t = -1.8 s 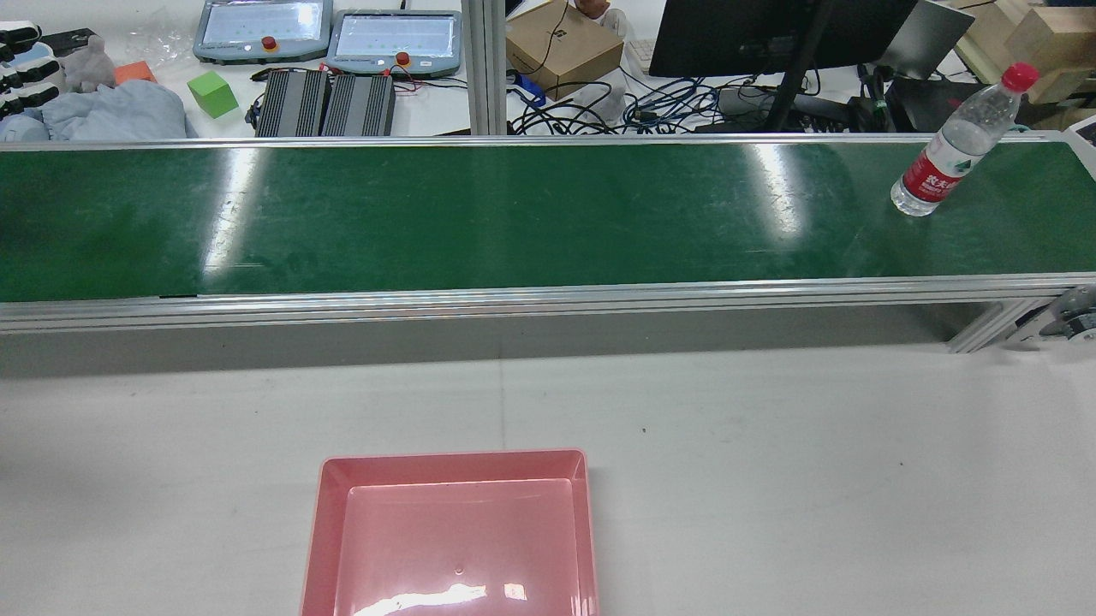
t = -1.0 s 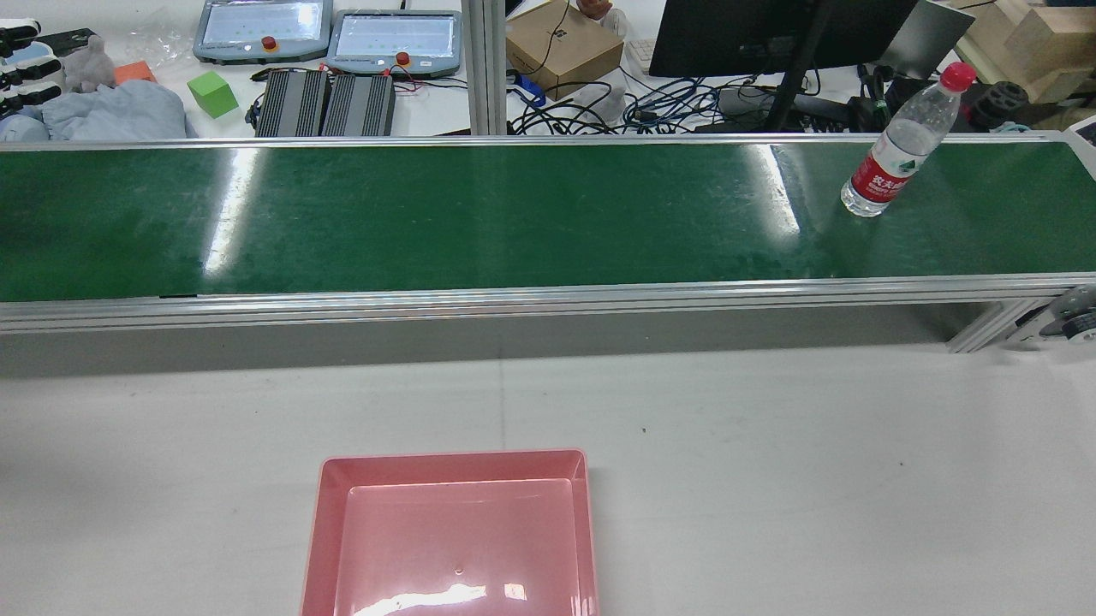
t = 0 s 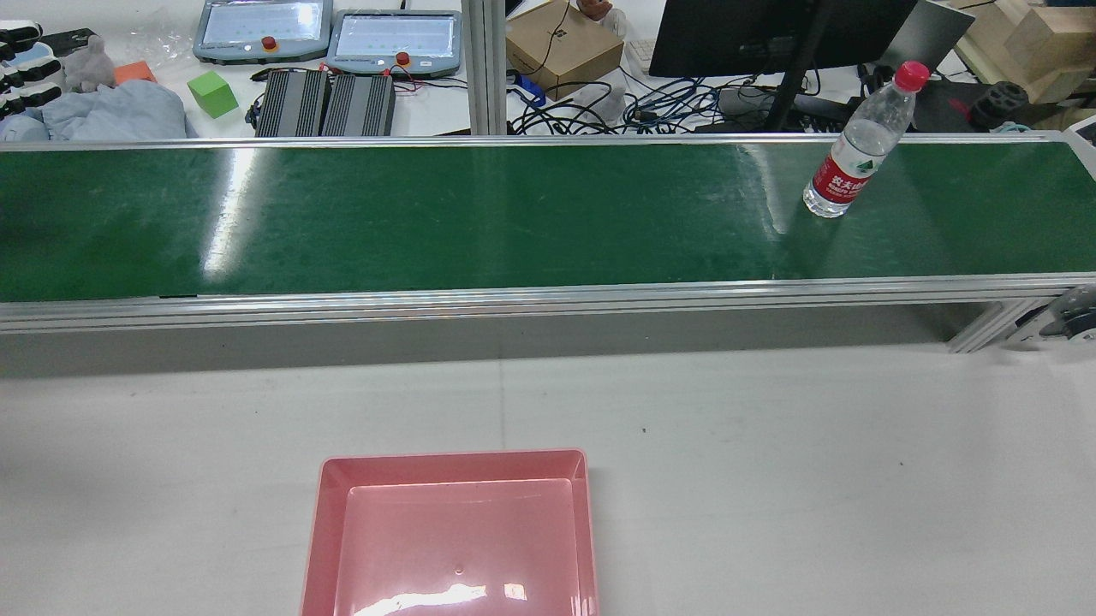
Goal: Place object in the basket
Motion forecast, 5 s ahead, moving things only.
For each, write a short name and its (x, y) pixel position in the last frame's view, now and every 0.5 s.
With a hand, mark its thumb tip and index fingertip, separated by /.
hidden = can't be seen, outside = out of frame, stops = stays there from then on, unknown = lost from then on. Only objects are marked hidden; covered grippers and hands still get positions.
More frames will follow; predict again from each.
clear water bottle with red cap and label: (861, 145) (840, 144) (818, 144) (787, 144) (758, 144) (735, 144) (707, 144) (678, 144) (651, 144) (627, 144) (601, 144)
black and white robot hand: (0, 149)/(39, 31) (0, 156)/(45, 39) (0, 160)/(50, 43) (0, 159)/(51, 39) (0, 159)/(51, 38) (0, 158)/(50, 38) (0, 159)/(52, 40) (0, 160)/(55, 41) (19, 174)/(75, 49) (47, 193)/(105, 60) (47, 194)/(105, 58)

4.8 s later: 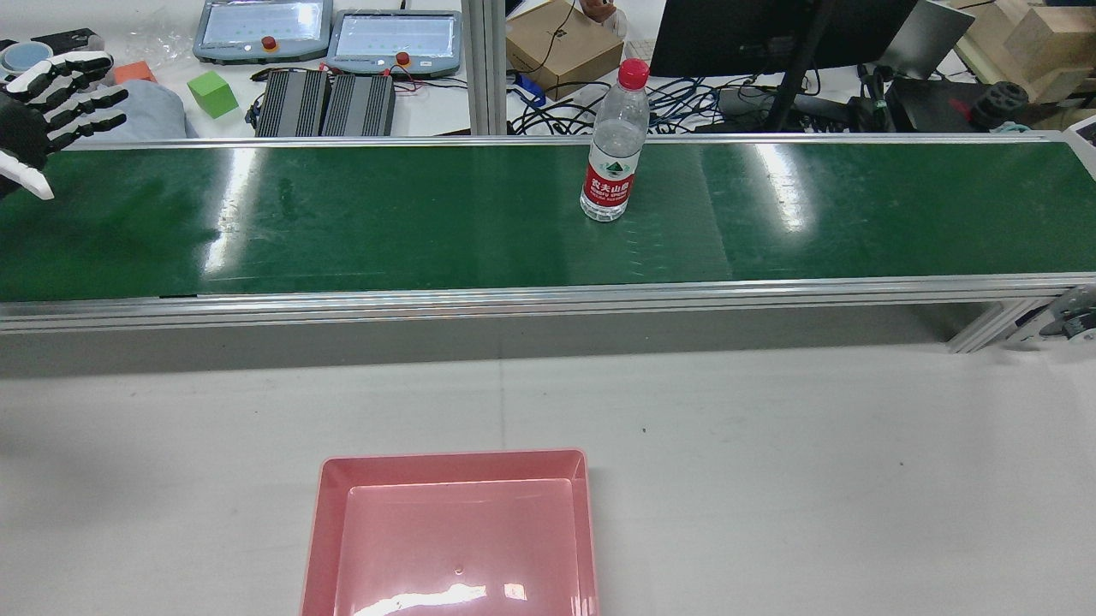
clear water bottle with red cap and label: (615, 144) (585, 144) (555, 144) (525, 144) (497, 144) (472, 144) (443, 144) (409, 144) (379, 144) (355, 144) (334, 144)
black and white robot hand: (51, 197)/(111, 62) (42, 192)/(98, 54) (34, 187)/(85, 46) (28, 182)/(74, 42) (30, 180)/(74, 44) (34, 182)/(79, 47) (61, 182)/(105, 50) (136, 183)/(170, 50) (211, 191)/(233, 52) (222, 196)/(245, 58) (230, 197)/(254, 64)

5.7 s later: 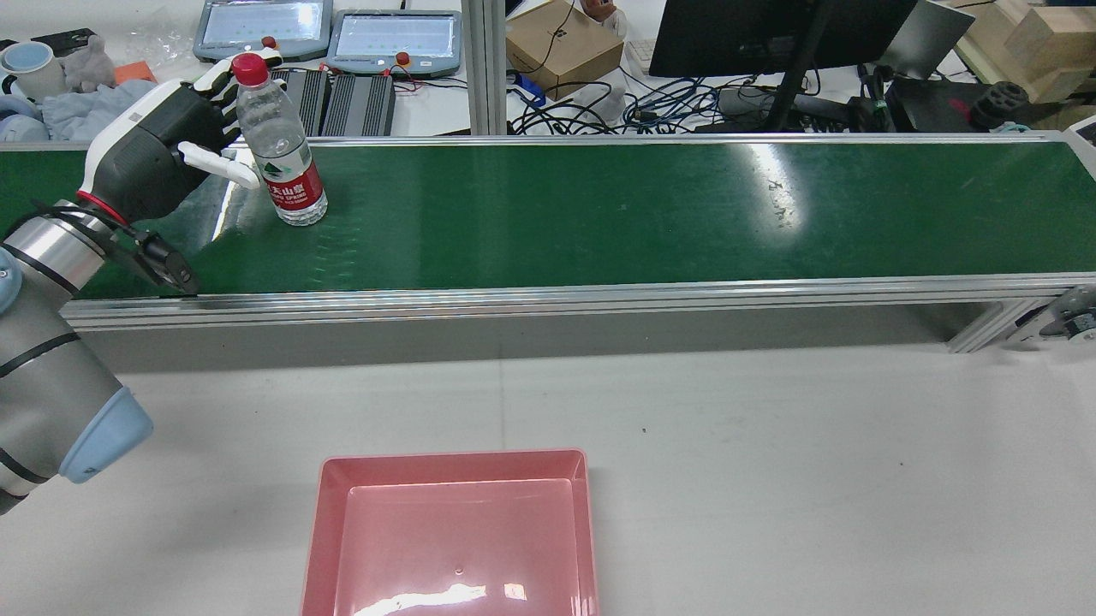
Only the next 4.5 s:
clear water bottle with red cap and label: (279, 144) (251, 142) (244, 138) (224, 112) (275, 164) (316, 221) (351, 283) (376, 368) (394, 460) (411, 552)
black and white robot hand: (257, 185)/(279, 56) (268, 175)/(288, 58) (283, 170)/(284, 65) (259, 129)/(266, 81) (304, 181)/(321, 144) (344, 244)/(365, 207) (379, 317)/(396, 284) (378, 373)/(413, 306) (352, 414)/(420, 292) (327, 455)/(428, 278)

